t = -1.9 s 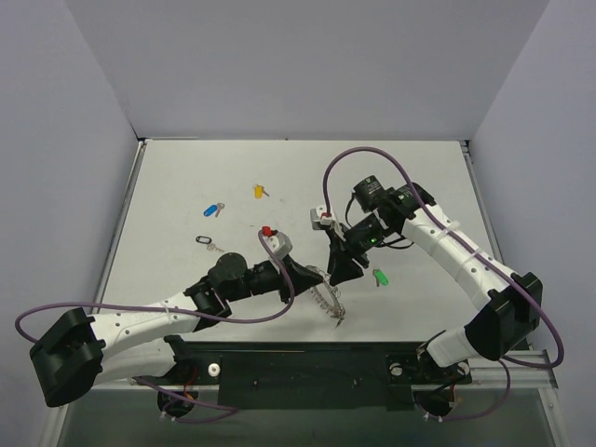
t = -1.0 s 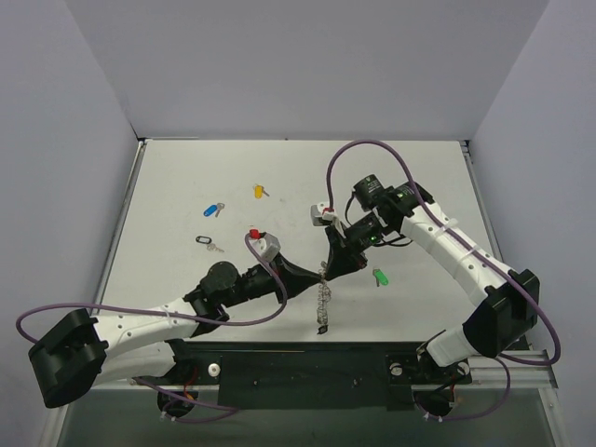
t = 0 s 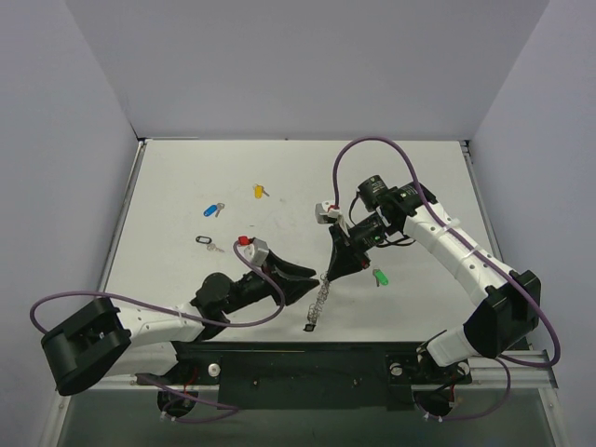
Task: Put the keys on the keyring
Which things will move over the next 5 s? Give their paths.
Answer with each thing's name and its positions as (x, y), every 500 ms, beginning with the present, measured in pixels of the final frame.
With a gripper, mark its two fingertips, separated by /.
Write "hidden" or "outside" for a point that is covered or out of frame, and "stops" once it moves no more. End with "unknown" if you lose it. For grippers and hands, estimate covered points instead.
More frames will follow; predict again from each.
robot's left gripper: (315, 272)/(319, 280) (321, 271)/(324, 279) (327, 276)/(327, 279) (326, 276)/(327, 278) (326, 276)/(327, 278) (326, 276)/(327, 279) (326, 277)/(327, 280) (326, 277)/(327, 280) (324, 280)/(324, 280) (321, 288)/(321, 288) (323, 287)/(323, 287)
robot's right gripper: (328, 278)/(328, 276) (328, 278)/(327, 276) (329, 280)/(328, 278) (329, 280)/(329, 278) (329, 280)/(329, 278) (330, 279)/(329, 277) (330, 279)/(329, 277) (330, 279)/(329, 277) (332, 283)/(329, 273) (334, 294)/(328, 277) (329, 289)/(325, 278)

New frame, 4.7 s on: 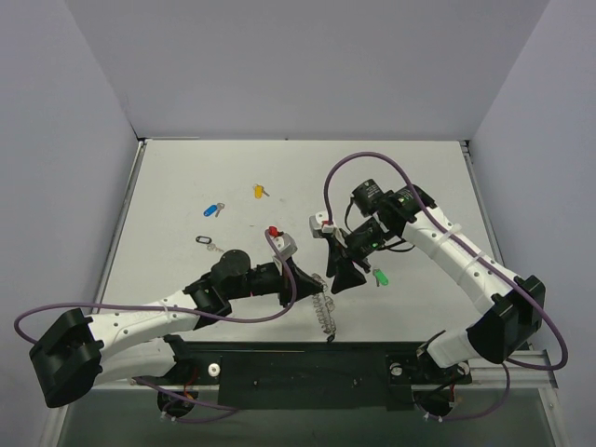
large metal keyring with wire loops: (323, 304) (323, 303) (322, 302) (322, 301) (323, 299) (324, 298) (323, 298) (324, 298) (323, 297) (311, 303) (313, 305)
robot's right gripper: (332, 291)/(327, 277) (328, 289)/(326, 281) (327, 288)/(326, 283) (326, 287)/(325, 284) (326, 281)/(326, 279) (326, 280)/(326, 278) (326, 279)/(326, 277) (326, 279)/(325, 277) (325, 279)/(325, 276) (344, 276)/(342, 257) (362, 273)/(364, 258)

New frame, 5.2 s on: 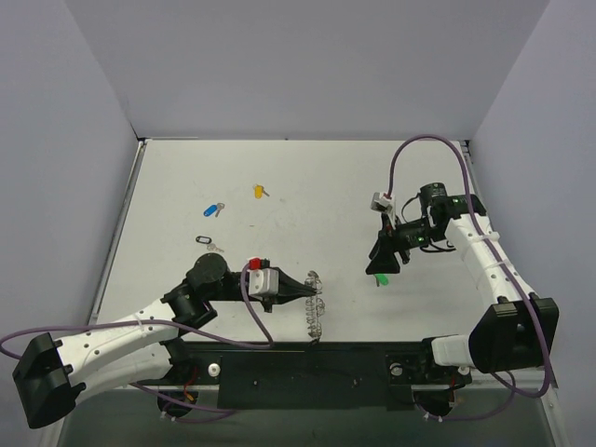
large metal keyring with wire loops: (315, 305) (313, 298) (306, 285) (303, 282) (301, 283) (299, 283) stops
robot's left gripper: (316, 292)/(316, 292) (312, 278)/(312, 278) (302, 256)/(302, 256) (297, 263)/(297, 263) stops
robot's right gripper: (367, 271)/(369, 258) (372, 272)/(374, 260) (382, 257)/(393, 249) (379, 258)/(391, 258) (377, 263)/(385, 264) (377, 268)/(383, 269) (376, 267)/(381, 268) stops

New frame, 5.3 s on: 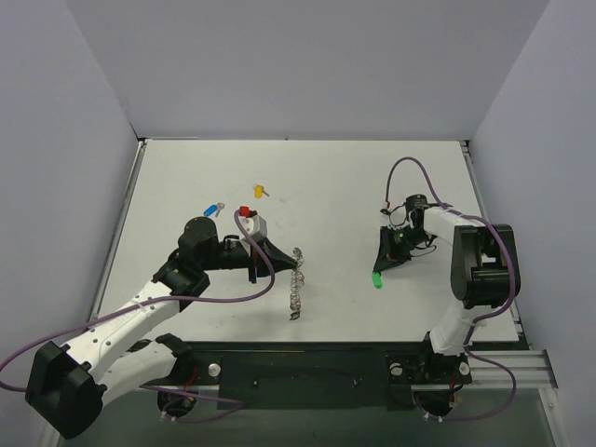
large metal keyring with wire loops: (296, 282) (298, 284) (299, 281) (311, 272) (321, 295) (321, 290) (322, 284) (324, 296) (322, 288) stops
key with green tag: (377, 278) (376, 277) (384, 227) (378, 249) (358, 279) (349, 278) (341, 278) (336, 277) stops
robot's left gripper: (296, 264)/(296, 264) (296, 265)/(296, 265) (296, 261)/(296, 261) (315, 246)/(315, 246) (321, 274)/(321, 274) stops
robot's right gripper: (375, 270)/(377, 270) (374, 267)/(376, 267) (384, 220)/(386, 218) (372, 246)/(372, 243) (355, 277)/(355, 273) (345, 281)/(345, 277) (341, 274)/(341, 271) (337, 274)/(337, 270) stops

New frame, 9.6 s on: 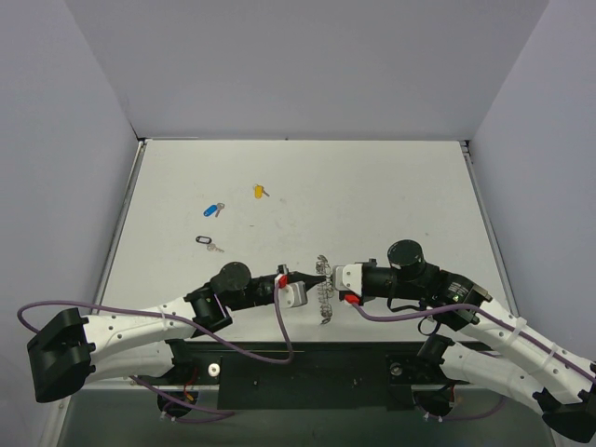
robot's left gripper: (326, 279)/(326, 279) (326, 280)/(326, 280) (327, 281)/(327, 281) (326, 281)/(326, 281) (326, 282)/(326, 282) (326, 282)/(326, 282) (325, 280)/(325, 280) (325, 275)/(325, 275) (326, 268)/(326, 268) (328, 263)/(328, 263) (331, 262)/(331, 262)
robot's right gripper: (331, 278)/(331, 275) (331, 279)/(331, 276) (331, 281)/(331, 277) (329, 282)/(329, 279) (329, 284)/(329, 280) (330, 284)/(330, 281) (332, 285)/(332, 281) (334, 279)/(334, 275) (336, 272)/(336, 269) (341, 268)/(346, 245) (350, 270)/(357, 249)

